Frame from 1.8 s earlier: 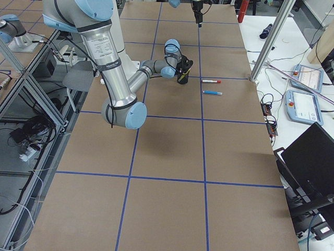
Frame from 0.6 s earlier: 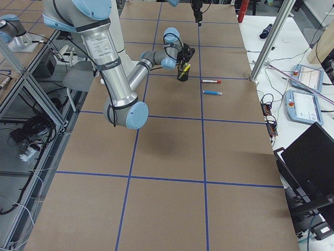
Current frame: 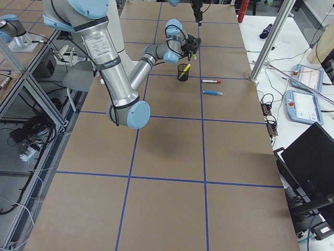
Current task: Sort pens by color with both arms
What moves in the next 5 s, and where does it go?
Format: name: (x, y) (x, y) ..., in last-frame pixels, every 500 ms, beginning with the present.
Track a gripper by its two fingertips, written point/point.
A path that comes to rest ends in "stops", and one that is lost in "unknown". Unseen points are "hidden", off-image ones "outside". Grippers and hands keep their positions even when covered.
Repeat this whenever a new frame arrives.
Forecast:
green highlighter pen: (193, 55) (204, 56) (214, 57) (214, 61) (214, 64) (213, 66) (212, 67) (211, 70) (209, 73) stops
robot's left gripper: (198, 22)/(201, 26) (198, 22)/(201, 25) (198, 21)/(201, 25) (199, 21)/(202, 25) (199, 21)/(202, 24) (198, 21)/(202, 24) (198, 21)/(202, 24) (198, 21)/(201, 24) (198, 21)/(201, 24) (197, 24)/(201, 28) (192, 34)/(197, 39)
robot's right gripper: (191, 51)/(190, 54) (203, 49)/(203, 52) (211, 53)/(211, 55) (211, 57)/(211, 59) (210, 59)/(210, 61) (209, 61)/(210, 62) (208, 63)/(209, 64) (208, 63)/(209, 65) (204, 58)/(208, 64) (205, 60)/(209, 68) (205, 79)/(208, 89)

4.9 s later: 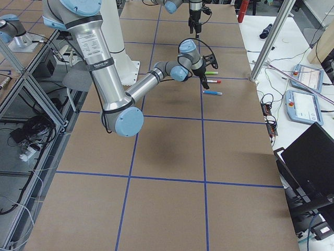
yellow highlighter pen: hidden hidden hidden (184, 71) (184, 71) (184, 71) (184, 71) (184, 71) (184, 71) (189, 64) (198, 51)
robot's left gripper: (193, 32)/(198, 36) (190, 46)/(194, 52) (188, 55)/(192, 62) (187, 59)/(192, 66) (188, 61)/(191, 68) (186, 63)/(189, 69) (186, 64)/(188, 69) (186, 65)/(188, 68) (187, 66)/(188, 67) (192, 58)/(193, 59) (201, 41)/(201, 42)
robot's right gripper: (206, 74)/(209, 84) (203, 97)/(206, 109) (202, 105)/(205, 117) (203, 111)/(205, 123) stops

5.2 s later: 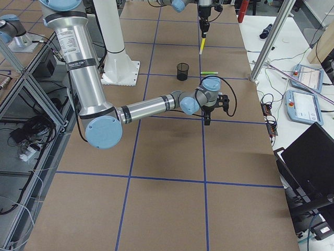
yellow highlighter pen: (202, 45) (208, 49) (215, 53) (218, 56) (217, 57) (214, 58) (209, 59) stops
robot's left gripper: (204, 37)/(205, 38) (206, 40)/(207, 41) (214, 48)/(215, 48) (214, 52)/(214, 53) (213, 54)/(213, 55) (212, 54)/(213, 55) (210, 53)/(213, 56) (210, 49)/(212, 54) (209, 34)/(210, 40) (205, 12)/(203, 19) (198, 3)/(196, 8)
robot's right gripper: (205, 111)/(206, 124) (206, 112)/(207, 125) (208, 112)/(209, 125) (209, 111)/(210, 124) (209, 111)/(210, 124) (209, 111)/(210, 124) (209, 111)/(210, 124) (210, 110)/(211, 123) (217, 107)/(218, 121) (220, 115)/(222, 129) (210, 129)/(213, 145)

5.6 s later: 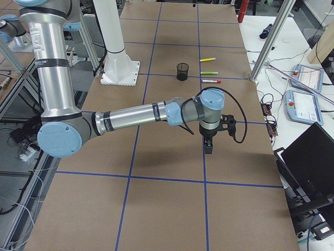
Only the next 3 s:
robot's right gripper: (205, 136)/(207, 152) (206, 135)/(207, 152) (203, 137)/(204, 152) (200, 134)/(201, 151) (199, 134)/(200, 150) (198, 136)/(199, 152) (197, 140)/(197, 156)

